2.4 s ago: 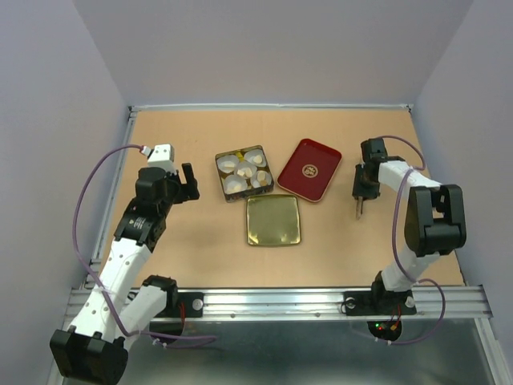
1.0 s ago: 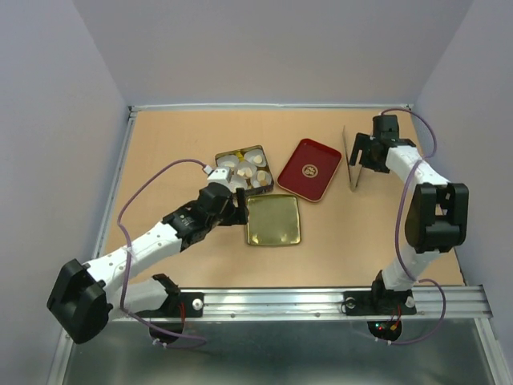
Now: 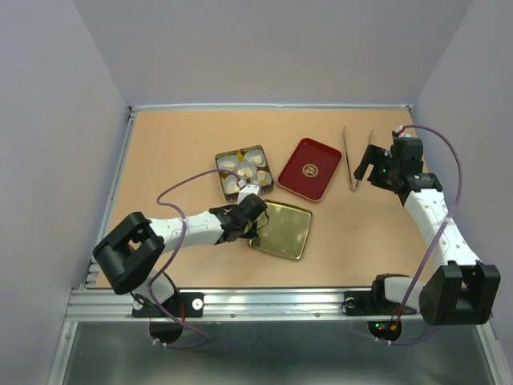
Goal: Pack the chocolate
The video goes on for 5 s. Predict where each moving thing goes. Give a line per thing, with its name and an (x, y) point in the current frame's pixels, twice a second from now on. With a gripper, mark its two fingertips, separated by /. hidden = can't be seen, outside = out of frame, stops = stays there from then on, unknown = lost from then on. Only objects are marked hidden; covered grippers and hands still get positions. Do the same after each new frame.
Santa tin lid with gold interior: (281, 229) (280, 213) (280, 197) (281, 186) (285, 184) (285, 186) (284, 187) (283, 182) (281, 178) (280, 182) (273, 180)
robot's left gripper: (253, 230)/(253, 230) (251, 214)/(251, 214) (248, 198)/(248, 198) (249, 194)/(249, 194) (252, 192)/(252, 192) (247, 190)/(251, 190) (247, 184)/(256, 185) (240, 183)/(251, 183) (252, 184)/(262, 185) (255, 186)/(258, 187) (243, 182)/(246, 183)
robot's right gripper: (354, 173)/(376, 180) (341, 172)/(361, 179) (324, 179)/(337, 184) (299, 186)/(312, 188) (294, 182)/(304, 184) (294, 180)/(295, 181) (293, 180)/(294, 181) (294, 172)/(294, 173) (292, 170)/(292, 171) (288, 167)/(290, 169) (289, 163)/(298, 168)

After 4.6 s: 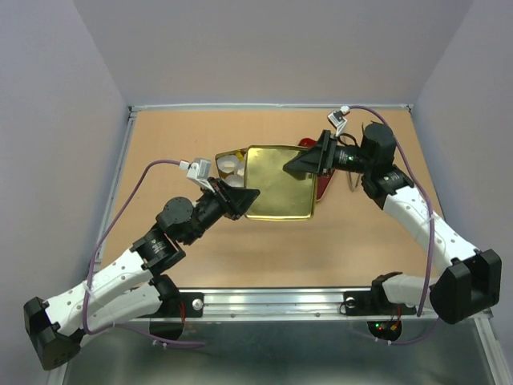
Santa tin lid with gold interior: (280, 183) (271, 179) (261, 176) (254, 173) (255, 174) (256, 173) (264, 164) (258, 163) (244, 159) (239, 154) (238, 152)
robot's left gripper: (255, 188)/(258, 189) (236, 178)/(240, 179) (232, 176)/(236, 177) (234, 176)/(238, 177) (239, 177)/(243, 178) (236, 176)/(245, 179) (221, 173)/(243, 180) (210, 151)/(229, 157) (215, 149)/(225, 158) (201, 141)/(207, 148) (202, 137)/(202, 145)
robot's right gripper: (287, 167)/(289, 169) (294, 160)/(305, 165) (267, 144)/(285, 148) (240, 154)/(255, 157) (240, 150)/(249, 152) (241, 150)/(241, 150) (251, 143)/(251, 143) (250, 144)/(250, 144) (246, 141)/(246, 141) (255, 130)/(255, 130) (260, 128)/(260, 128)

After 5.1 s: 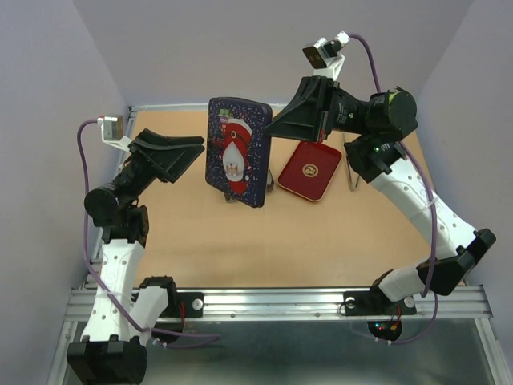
Santa tin lid with gold interior: (238, 152) (239, 154) (240, 159) (238, 164) (237, 168) (239, 180) (237, 175) (249, 171) (253, 166) (258, 159) (262, 163)
robot's left gripper: (201, 136)/(201, 143) (218, 137)/(216, 144) (223, 147)/(217, 152) (225, 150)/(217, 150) (224, 147)/(218, 144) (216, 153)/(214, 153) (217, 149)/(216, 149) (223, 154)/(226, 153) (215, 163)/(222, 161) (217, 169)/(225, 165) (217, 171)/(226, 166)
robot's right gripper: (262, 128)/(262, 128) (267, 130)/(267, 130) (266, 137)/(266, 137) (267, 142)/(265, 141) (267, 145)/(260, 144) (263, 153)/(258, 155) (258, 153)/(257, 153) (263, 143)/(263, 144) (266, 145)/(266, 147) (267, 135)/(267, 137) (270, 143)/(270, 145)

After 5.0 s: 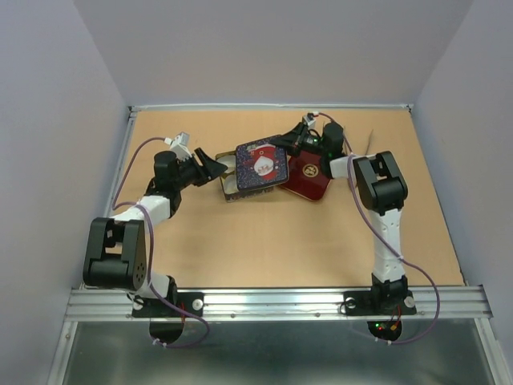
Santa tin lid with gold interior: (262, 163) (261, 163) (260, 163) (258, 163) (256, 164) (252, 164) (249, 164) stops
robot's right gripper: (270, 143)/(270, 145) (271, 145)/(272, 148) (271, 149)/(272, 155) (271, 158)/(275, 164) (267, 160)/(271, 166) (262, 156)/(267, 162) (256, 156)/(263, 163) (254, 157)/(262, 164) (252, 153)/(261, 161) (250, 154)/(260, 161) (247, 153)/(258, 159)

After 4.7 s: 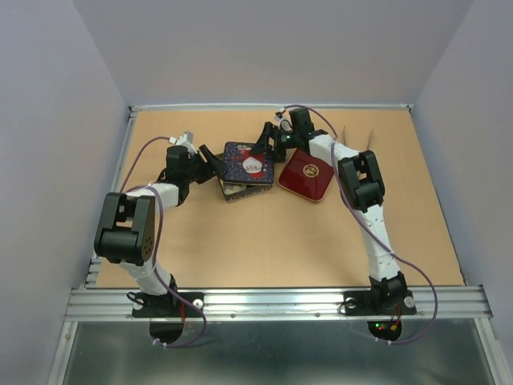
Santa tin lid with gold interior: (248, 164) (247, 163) (245, 163) (244, 164) (243, 165) (242, 166) (243, 169) (243, 173) stops
robot's right gripper: (249, 154)/(260, 161) (246, 152)/(258, 158) (242, 153)/(255, 157) (241, 155)/(254, 157) (238, 155)/(254, 157) (237, 153)/(255, 153) (237, 156)/(256, 156) (240, 163)/(258, 164) (241, 165)/(260, 165) stops

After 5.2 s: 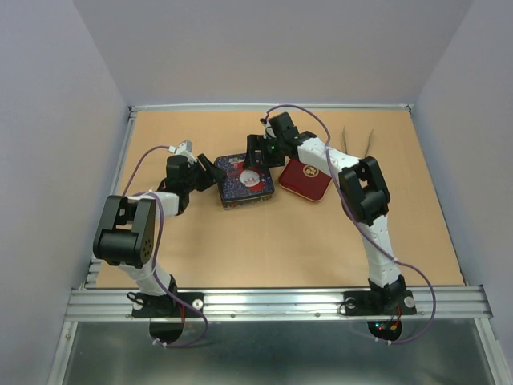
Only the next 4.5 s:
Santa tin lid with gold interior: (244, 176) (244, 176) (244, 176) (244, 176) (244, 176) (242, 181) (239, 186) stops
square chocolate tin with paper cups: (244, 181) (244, 181) (244, 180) (244, 180) (244, 180) (242, 185) (239, 189) stops
robot's left gripper: (216, 177)/(225, 172) (218, 176)/(225, 172) (217, 175)/(225, 172) (217, 176)/(224, 172) (217, 176)/(223, 172) (218, 176)/(223, 173) (213, 188)/(231, 178) (201, 188)/(222, 178) (166, 182)/(187, 169) (137, 180)/(160, 167)
robot's right gripper: (242, 168)/(261, 168) (243, 168)/(262, 167) (243, 167)/(262, 167) (243, 167)/(262, 167) (242, 168)/(262, 167) (241, 169)/(263, 166) (238, 176)/(259, 173) (239, 177)/(261, 173) (267, 172)/(290, 170) (338, 157)/(362, 165)

